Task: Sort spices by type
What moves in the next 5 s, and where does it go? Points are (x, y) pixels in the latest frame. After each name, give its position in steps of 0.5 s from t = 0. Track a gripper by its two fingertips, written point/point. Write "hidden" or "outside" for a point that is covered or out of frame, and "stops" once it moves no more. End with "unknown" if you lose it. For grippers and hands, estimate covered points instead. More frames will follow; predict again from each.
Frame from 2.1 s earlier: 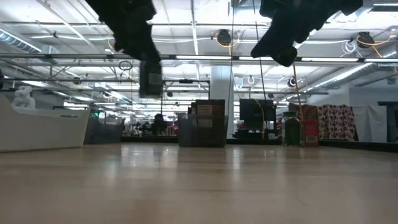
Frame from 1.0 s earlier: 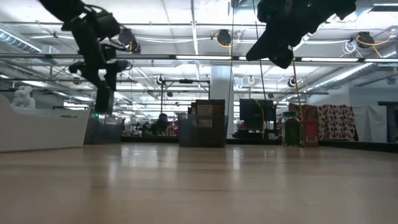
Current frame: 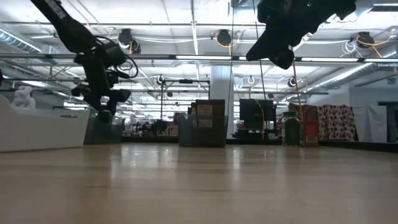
dark spice jar with black lid: (103, 123) (100, 124) (98, 125) (95, 126) stops
robot's left gripper: (103, 112)/(114, 114) (99, 115)/(110, 118) (98, 116)/(111, 120) (100, 111)/(113, 115) (103, 93)/(117, 96) (130, 72)/(138, 61) (120, 48)/(121, 23) (38, 25)/outside outside outside outside
robot's right gripper: (247, 58)/(247, 58) (247, 58)/(247, 58) (247, 58)/(247, 58) (247, 58)/(247, 58) (247, 58)/(247, 58) (247, 57)/(247, 57) (242, 44)/(242, 44) stops

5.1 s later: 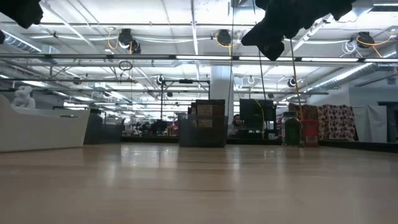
dark spice jar with black lid: hidden hidden hidden hidden hidden hidden (127, 65) (116, 83) (92, 100) (93, 110) (93, 117)
robot's left gripper: outside outside outside outside outside (111, 8)/outside (127, 45)/(129, 40) (112, 74)/(117, 72) (89, 88)/(96, 87) (89, 97)/(96, 97) (90, 104)/(98, 105)

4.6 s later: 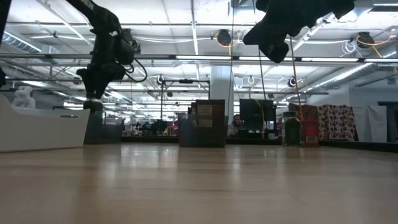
dark spice jar with black lid: (93, 112) (94, 119) (92, 124) stops
robot's left gripper: (90, 98)/(97, 98) (91, 104)/(99, 106) (86, 110)/(93, 113) (88, 111)/(96, 114) (89, 112)/(98, 115) (89, 107)/(98, 111) (90, 97)/(97, 101) (123, 77)/(128, 72) (134, 27)/(129, 5) (182, 21)/outside (227, 48)/(229, 32)
robot's right gripper: (245, 41)/(245, 41) (245, 41)/(245, 41) (245, 40)/(245, 40) (247, 39)/(247, 39) (247, 38)/(247, 38) (247, 38)/(247, 38) (247, 38)/(247, 38) (246, 37)/(246, 37) (245, 37)/(245, 37) (272, 15)/(272, 15) (303, 41)/(303, 41)

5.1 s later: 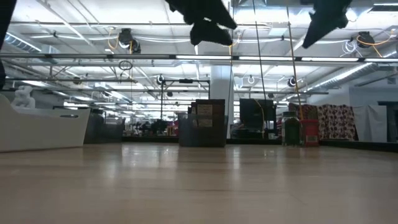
glass spice jar with green label: (291, 129) (291, 129) (289, 129) (285, 135) (284, 139) (284, 139) (285, 139) (286, 139) (269, 88) (260, 53) (248, 83)
robot's left gripper: (232, 43)/(236, 27) (242, 29)/(247, 9) (239, 29)/(243, 8) (239, 30)/(243, 9) (238, 31)/(242, 10) (235, 34)/(239, 13) (229, 40)/(234, 20) (228, 43)/(233, 24) (214, 40)/(218, 23) (187, 22)/(191, 7) (192, 27)/(196, 9)
robot's right gripper: (304, 48)/(304, 48) (288, 89)/(292, 89) (283, 112)/(296, 112) (279, 113)/(294, 113) (277, 114)/(287, 115) (288, 119)/(273, 116) (295, 141)/(277, 139) (291, 143)/(281, 142) (270, 83)/(260, 89) (264, 38)/(245, 48) (250, 72)/(231, 80)

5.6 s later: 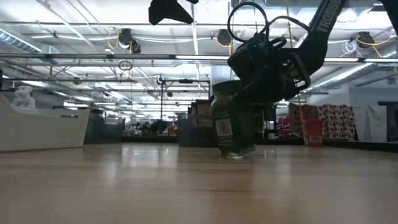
glass spice jar with green label: (233, 119) (229, 120) (226, 120) (225, 121) (225, 121) (225, 121) (225, 121) (225, 121) (225, 121) (225, 121) (217, 118)
robot's left gripper: (193, 22)/(198, 3) (193, 22)/(197, 3) (193, 23)/(197, 4) (211, 32)/(211, 15) (236, 72)/(227, 63) (245, 73)/(232, 66) (243, 80)/(222, 69) (244, 89)/(220, 80) (246, 98)/(223, 91) (244, 102)/(226, 97) (236, 103)/(228, 98)
robot's right gripper: (232, 102)/(216, 110) (231, 105)/(210, 116) (230, 82)/(209, 98) (284, 70)/(264, 95) (308, 76)/(292, 99) (308, 76)/(293, 98) (306, 80)/(292, 100) stops

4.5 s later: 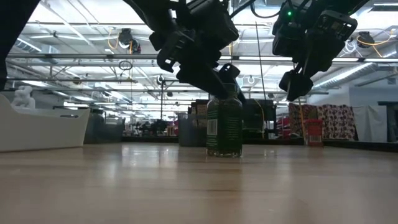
glass spice jar with green label: (225, 121) (217, 118) (199, 71) (147, 50) (114, 65) (88, 87) (72, 109) hidden hidden hidden hidden
robot's left gripper: (244, 102)/(226, 97) (236, 103)/(228, 98) (212, 66)/(213, 55) (150, 43)/(160, 39) (84, 62)/(99, 61) (69, 88)/(85, 88) (67, 100)/(84, 101) (67, 108)/(84, 110) (68, 109)/(84, 113) stops
robot's right gripper: (303, 79)/(290, 100) (304, 79)/(290, 100) (304, 79)/(290, 100) (301, 78)/(286, 98) (296, 75)/(281, 95) (288, 70)/(273, 90) stops

